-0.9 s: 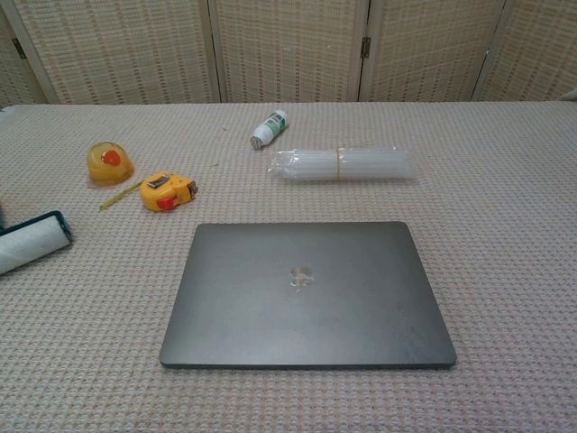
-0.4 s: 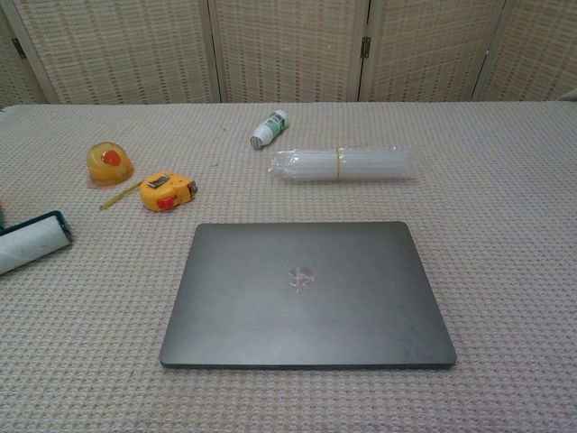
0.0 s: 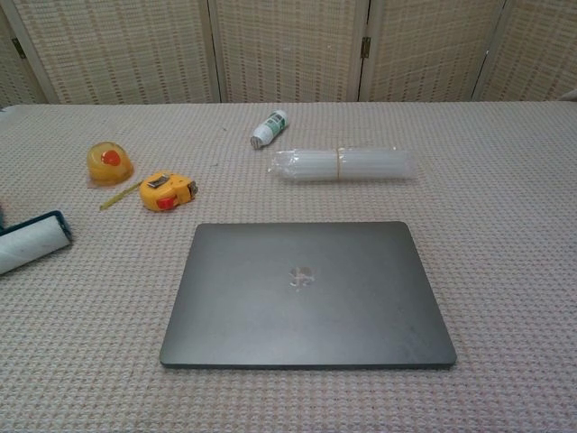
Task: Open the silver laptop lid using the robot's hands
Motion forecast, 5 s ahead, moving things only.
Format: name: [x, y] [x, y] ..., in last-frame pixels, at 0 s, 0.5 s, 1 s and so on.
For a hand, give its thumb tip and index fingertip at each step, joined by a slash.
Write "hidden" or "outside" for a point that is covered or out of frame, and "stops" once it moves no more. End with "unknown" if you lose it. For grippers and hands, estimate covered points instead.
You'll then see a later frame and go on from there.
silver laptop: [306, 294] [306, 294] [306, 294] [306, 294] [305, 293] [303, 287] [297, 274] [290, 260] [290, 251] [291, 247] [292, 245]
left robot hand: outside outside outside outside outside outside outside outside [28, 337]/[100, 264] [107, 333]/[171, 270] [145, 329]/[205, 275]
right robot hand: outside [522, 278]/[446, 195] [406, 330]/[331, 252] [332, 365]/[256, 293] [311, 373]/[236, 304] [298, 361]/[226, 295] [285, 333]/[219, 277] [275, 291]/[213, 246] [274, 265]/[216, 220] [276, 257]/[218, 212] [277, 254]/[220, 210]

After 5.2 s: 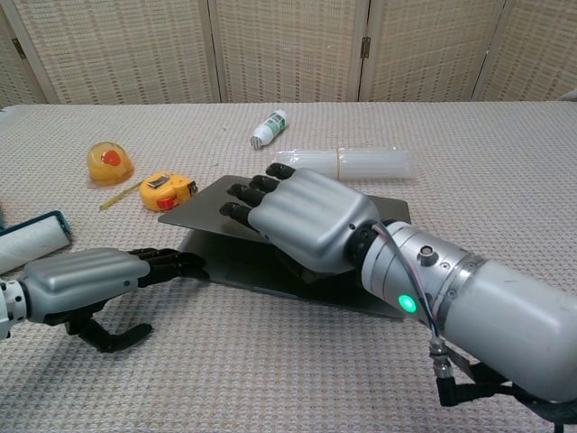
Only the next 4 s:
silver laptop: [292, 244] [286, 237] [285, 233] [287, 207] [288, 183] [288, 174] stops
left robot hand: [150, 327]/[208, 277] [149, 326]/[206, 275] [147, 326]/[204, 274] [143, 328]/[202, 276] [142, 328]/[201, 276] [143, 328]/[201, 276] [141, 329]/[200, 277] [102, 275]/[158, 216] outside
right robot hand: [278, 254]/[221, 211] [291, 250]/[238, 209] [306, 222]/[255, 175] [337, 149]/[295, 107] [367, 97]/[332, 60] [389, 70]/[361, 31] [397, 61]/[373, 19] [463, 46]/[439, 3] outside

